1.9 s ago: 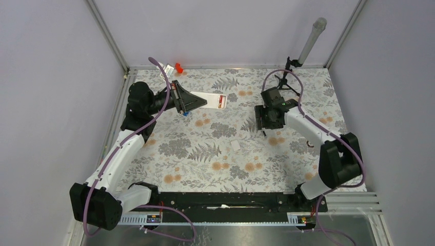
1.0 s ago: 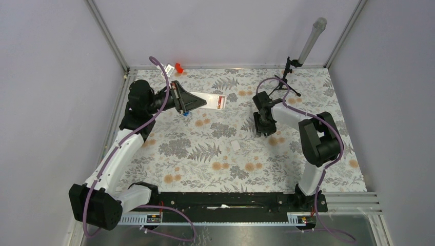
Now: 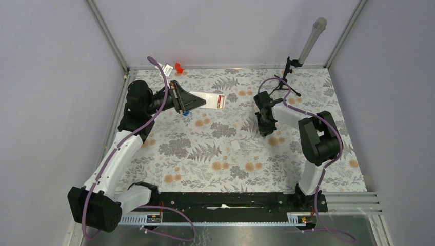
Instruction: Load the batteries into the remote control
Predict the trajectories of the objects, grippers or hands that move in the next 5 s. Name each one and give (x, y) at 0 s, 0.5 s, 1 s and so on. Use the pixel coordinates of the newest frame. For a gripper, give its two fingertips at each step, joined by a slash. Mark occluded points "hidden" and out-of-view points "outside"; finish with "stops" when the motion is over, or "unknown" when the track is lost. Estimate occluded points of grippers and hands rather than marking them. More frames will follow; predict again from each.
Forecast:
white remote control: (207, 100) (210, 103) (222, 117) (222, 116) (223, 117) (223, 118) (222, 120) (220, 125) (219, 128) stops
small battery: (264, 134) hidden hidden hidden (234, 118) (234, 118) (234, 121) (232, 127) hidden hidden hidden
robot's left gripper: (204, 99)/(205, 100) (208, 103)/(209, 102) (219, 118)/(220, 117) (220, 117)/(221, 115) (220, 117)/(220, 116) (220, 119)/(221, 117) (219, 119)/(220, 117) (216, 121)/(216, 119) (216, 126)/(216, 124) stops
robot's right gripper: (264, 135)/(266, 135) (253, 111)/(254, 111) (240, 119)/(242, 120) (235, 120)/(236, 121) (234, 119)/(236, 120) (233, 119)/(237, 120) (231, 113)/(242, 116) (226, 117)/(239, 114) (225, 133)/(232, 125) (226, 139)/(229, 131) (225, 139)/(227, 135)

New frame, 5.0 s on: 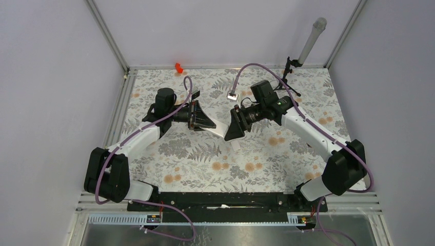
white remote control: (218, 129) (218, 131) (218, 132) (218, 131) (215, 128) (208, 121) (200, 113) (194, 110) (190, 112) stops
robot's left gripper: (216, 127)/(216, 126) (215, 130)/(215, 128) (215, 130)/(215, 128) (215, 129)/(215, 127) (215, 129)/(215, 128) (215, 127)/(215, 126) (205, 115)/(205, 115) (189, 109)/(191, 108) (187, 112)/(189, 112) stops
robot's right gripper: (225, 139)/(227, 135) (224, 140)/(227, 132) (224, 139)/(227, 133) (226, 141)/(228, 135) (226, 139)/(228, 135) (224, 138)/(228, 131) (233, 115)/(245, 114) (232, 141)/(243, 140) (244, 139)/(246, 138) (240, 148)/(241, 147) (230, 146)/(234, 145)

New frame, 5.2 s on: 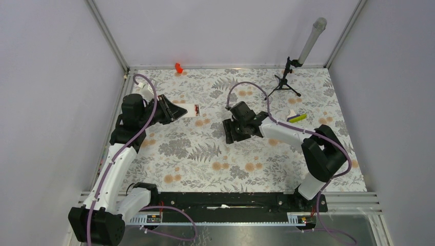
white remote control: (186, 110) (179, 110) (177, 109) (177, 109) (185, 114) (197, 121) (206, 129) (212, 134) (215, 138) stops
small battery: (198, 110) (191, 110) (188, 109) (189, 109) (196, 114) (207, 123) hidden hidden hidden hidden hidden
robot's left gripper: (184, 111)/(186, 110) (177, 111)/(180, 110) (175, 110)/(177, 109) (175, 111)/(178, 109) (177, 111)/(179, 110) (193, 121)/(194, 119) (215, 130)/(217, 129) (217, 133)/(218, 132) stops
robot's right gripper: (227, 142)/(237, 139) (226, 146)/(240, 137) (226, 147)/(236, 140) (226, 147)/(236, 139) (226, 145)/(234, 139) (229, 137)/(237, 130) (231, 145)/(237, 135) (229, 148)/(233, 137) stops

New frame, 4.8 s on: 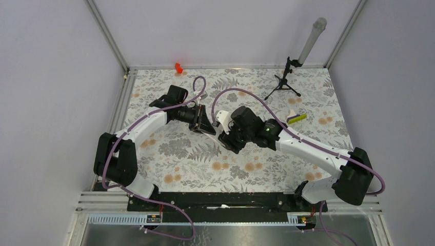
white remote control: (215, 137) (215, 137) (215, 137) (215, 137) (215, 137) (215, 137) (214, 136) (214, 136) (213, 136) (213, 135) (216, 126)
robot's right gripper: (227, 148)/(232, 138) (226, 148)/(231, 138) (227, 147)/(232, 137) (226, 147)/(231, 138) (225, 146)/(230, 137) (224, 146)/(230, 137) (223, 146)/(230, 136) (222, 146)/(230, 135) (220, 146)/(229, 132) (217, 143)/(229, 128) (222, 116)/(236, 108)

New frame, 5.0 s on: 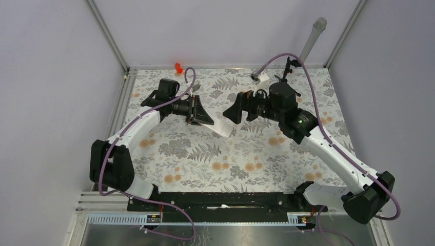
white remote control: (217, 124) (218, 106) (220, 104) (220, 102) (220, 100) (221, 100) (222, 102) (223, 104) (222, 103) (223, 99) (225, 98)
white battery cover: (227, 130) (230, 109) (231, 106) (231, 104) (232, 102) (233, 102) (234, 104) (235, 107) (234, 106) (234, 101) (237, 100)
robot's left gripper: (213, 123)/(214, 122) (214, 104)/(214, 103) (214, 102)/(214, 101) (214, 101)/(213, 99) (213, 100)/(213, 98) (219, 97)/(219, 95) (223, 102)/(223, 100) (219, 105)/(219, 103) (216, 102)/(216, 100) (218, 100)/(218, 98) (221, 99)/(221, 98)
robot's right gripper: (223, 113)/(238, 107) (225, 110)/(233, 115) (226, 106)/(229, 110) (227, 104)/(228, 106) (226, 103)/(227, 105) (228, 98)/(229, 100) (226, 100)/(229, 102) (226, 105)/(230, 108) (230, 106)/(231, 107) (230, 102)/(230, 103) (231, 101)/(232, 102)

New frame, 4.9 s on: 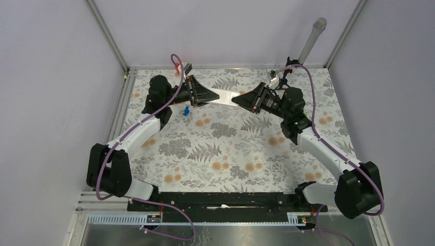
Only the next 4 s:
white remote control: (225, 97) (225, 104) (223, 113) (222, 117) (223, 108) hidden hidden hidden (260, 124)
white battery cover: (237, 99) (237, 108) (234, 119) (232, 126) (232, 118) hidden hidden hidden hidden
robot's left gripper: (221, 98)/(221, 97) (223, 110)/(224, 109) (219, 116)/(219, 116) (218, 116)/(218, 116) (214, 105)/(220, 107) (174, 98)/(193, 97) (158, 109)/(179, 106) (154, 115)/(176, 112) (140, 114)/(163, 109)
robot's right gripper: (231, 100)/(232, 101) (230, 108)/(235, 108) (230, 119)/(232, 112) (230, 124)/(229, 120) (228, 115)/(229, 113) (260, 115)/(263, 114) (266, 126)/(269, 125) (252, 131)/(263, 127) (280, 107)/(303, 110)

